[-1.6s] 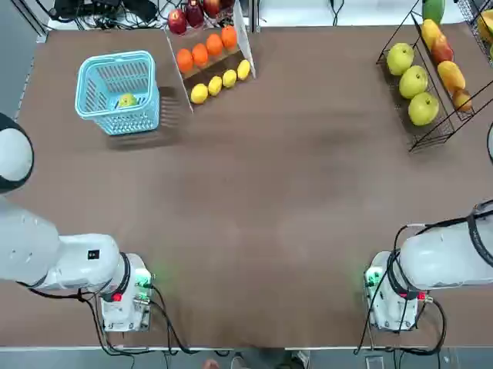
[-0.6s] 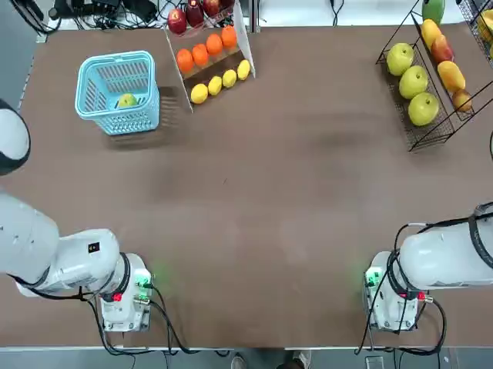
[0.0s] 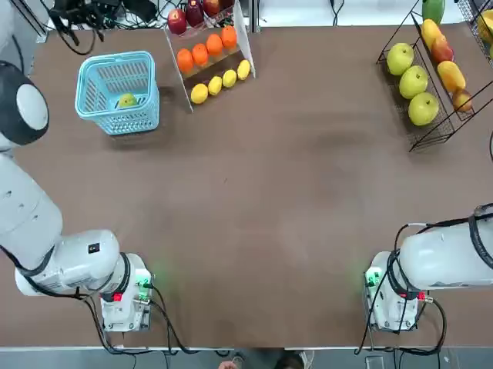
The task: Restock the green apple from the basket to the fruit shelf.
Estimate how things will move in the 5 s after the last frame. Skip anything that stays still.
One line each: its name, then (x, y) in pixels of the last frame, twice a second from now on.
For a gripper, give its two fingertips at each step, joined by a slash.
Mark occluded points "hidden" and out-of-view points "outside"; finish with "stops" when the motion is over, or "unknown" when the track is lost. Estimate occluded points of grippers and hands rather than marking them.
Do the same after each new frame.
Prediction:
green apple: (127, 103) (127, 103) (127, 103) (127, 103) (127, 103) (127, 103) (127, 103) (127, 103) (127, 103) (126, 100) (120, 86)
left gripper: (78, 44)/(102, 41) (90, 62)/(113, 59) (103, 81)/(124, 77) (111, 93)/(131, 88) (115, 99)/(135, 95) (116, 106)/(136, 102) (117, 108)/(137, 105) (117, 108)/(137, 105) (119, 108)/(136, 104) (118, 105)/(135, 99) (111, 89)/(129, 84)

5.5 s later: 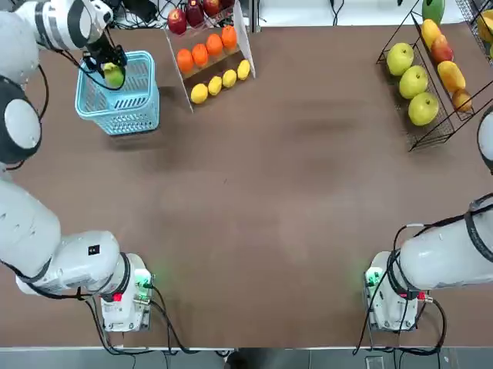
green apple: (113, 75) (102, 48) (133, 34) (184, 22) (231, 25) (271, 29) (287, 28) (294, 36) (299, 43) (301, 52) (305, 58)
left gripper: (104, 77)/(124, 72) (91, 51)/(114, 44) (122, 40)/(142, 29) (174, 30)/(186, 14) (221, 35)/(234, 13) (261, 43)/(277, 15) (277, 45)/(295, 14) (286, 53)/(302, 22) (290, 58)/(307, 29) (293, 65)/(310, 38) (298, 73)/(315, 45)
right gripper: outside outside (368, 9)/(366, 2) (357, 21)/(358, 7) (336, 30)/(335, 10) (315, 38)/(312, 14) (309, 43)/(306, 17) (310, 53)/(307, 26) (306, 62)/(307, 34) (306, 69)/(310, 40) (303, 70)/(310, 42)

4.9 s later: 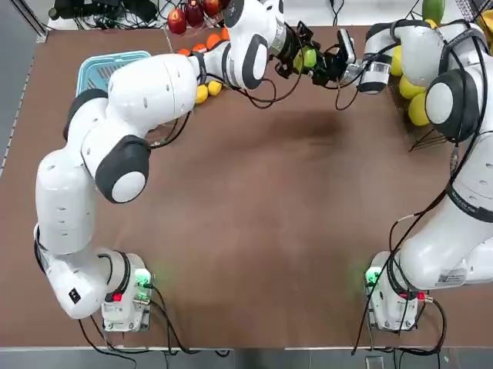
green apple: (305, 58) (305, 56) (306, 55) (321, 28) (334, 12) (352, 13) (370, 15) (389, 16) (411, 14) (436, 2) hidden
left gripper: (298, 73)/(315, 45) (297, 72)/(315, 42) (275, 62)/(295, 32) (223, 48)/(248, 28) (145, 43)/(169, 28) outside outside outside outside outside outside
right gripper: (303, 71)/(310, 43) (303, 69)/(309, 40) (303, 68)/(309, 39) (319, 40)/(327, 15) (329, 25)/(335, 0) (347, 29)/(352, 1) (364, 30)/(371, 2) (380, 30)/(390, 5) (400, 27)/(416, 6) (425, 13)/(443, 0) outside

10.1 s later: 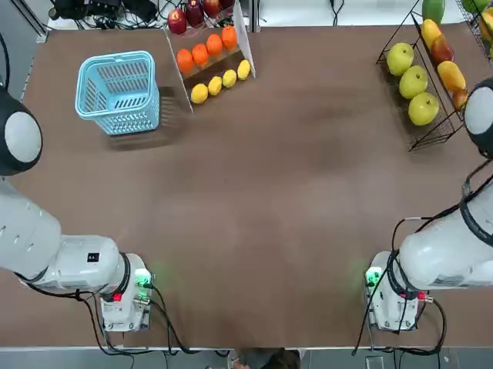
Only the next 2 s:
right gripper: outside (412, 5)/(442, 8) (423, 9)/(454, 10) (410, 19)/(441, 19) (402, 25)/(432, 24)

